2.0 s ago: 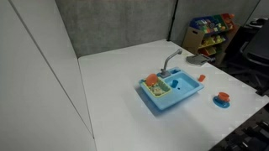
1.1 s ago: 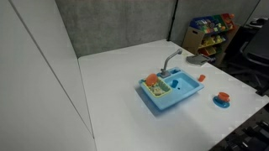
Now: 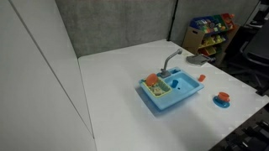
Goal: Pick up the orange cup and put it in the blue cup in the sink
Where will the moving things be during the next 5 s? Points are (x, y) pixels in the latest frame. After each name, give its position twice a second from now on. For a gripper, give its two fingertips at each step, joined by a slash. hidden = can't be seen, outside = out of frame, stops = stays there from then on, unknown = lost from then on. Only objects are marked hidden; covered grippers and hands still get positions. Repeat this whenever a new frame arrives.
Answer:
gripper: outside/(259, 22) (267, 19)/(241, 18) (253, 26)/(230, 25) (245, 34)/(224, 34) (242, 36)/(222, 36) (241, 36)/(221, 35) (235, 35)/(217, 33) (225, 42)/(210, 41) (222, 48)/(208, 48) (220, 52)/(207, 52) (219, 54)/(206, 54)

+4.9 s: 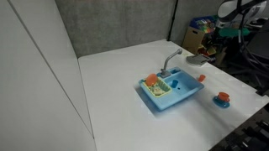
gripper: (220, 53)/(206, 53) (216, 60)/(204, 60) (214, 66)/(202, 66) (214, 70)/(203, 71) (211, 73)/(200, 74) (206, 74)/(196, 75) (205, 75)/(195, 76) (206, 76)/(196, 77) (206, 77)/(197, 78) (206, 77)/(197, 79) (204, 78)/(200, 79)

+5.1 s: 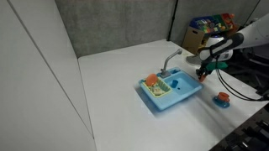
small orange cup: (202, 78) (204, 71) (206, 65) (207, 66) (208, 67) (206, 68) (200, 70) (192, 71) (187, 72) (185, 74) (182, 75)
gripper: (204, 78)/(200, 79) (206, 72)/(202, 73) (208, 66)/(203, 67) (209, 67)/(204, 68) (210, 68)/(205, 70) (209, 69)/(204, 70) (201, 69)/(197, 71) (193, 70)/(189, 72) (187, 72)/(184, 74) (184, 73)/(182, 76) (182, 74)/(179, 77)

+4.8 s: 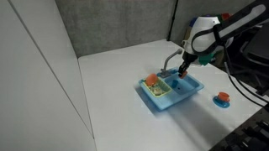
small orange cup: (183, 75) (181, 75) (179, 76) (178, 76) (177, 77) (177, 78) (177, 78) (177, 79) (177, 79) (177, 80) (176, 82)
gripper: (183, 74)/(180, 76) (181, 75)/(179, 77) (180, 75)/(177, 77) (178, 75)/(176, 78) (177, 76)/(174, 78) (177, 76)/(174, 79) (178, 77)/(175, 79) stops

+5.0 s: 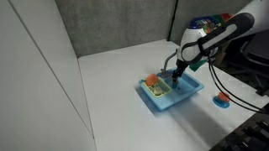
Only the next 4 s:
gripper: (179, 77)/(175, 81) (181, 75)/(174, 80) (189, 70)/(181, 75) (201, 67)/(192, 72) (213, 63)/(203, 68) (226, 54)/(214, 59) (240, 47)/(229, 52) (255, 40)/(243, 45) (265, 38)/(255, 42)

